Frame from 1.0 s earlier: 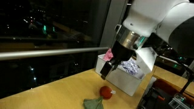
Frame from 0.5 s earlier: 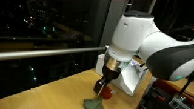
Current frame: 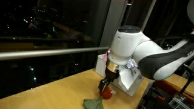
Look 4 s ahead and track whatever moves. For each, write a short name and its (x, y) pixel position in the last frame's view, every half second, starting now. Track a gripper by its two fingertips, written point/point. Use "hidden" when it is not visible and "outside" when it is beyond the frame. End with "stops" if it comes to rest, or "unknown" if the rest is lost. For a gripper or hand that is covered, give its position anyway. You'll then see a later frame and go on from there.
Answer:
red plush radish with green leaves: (99, 99) (103, 93) (107, 88) (116, 76) (131, 61) (134, 64) (133, 70) hidden hidden
gripper: (111, 81)/(102, 89) (112, 87)/(106, 93) (109, 90)/(107, 91) (118, 67)/(117, 68) (137, 52)/(136, 52) (141, 53)/(138, 53) (143, 53)/(135, 55) stops

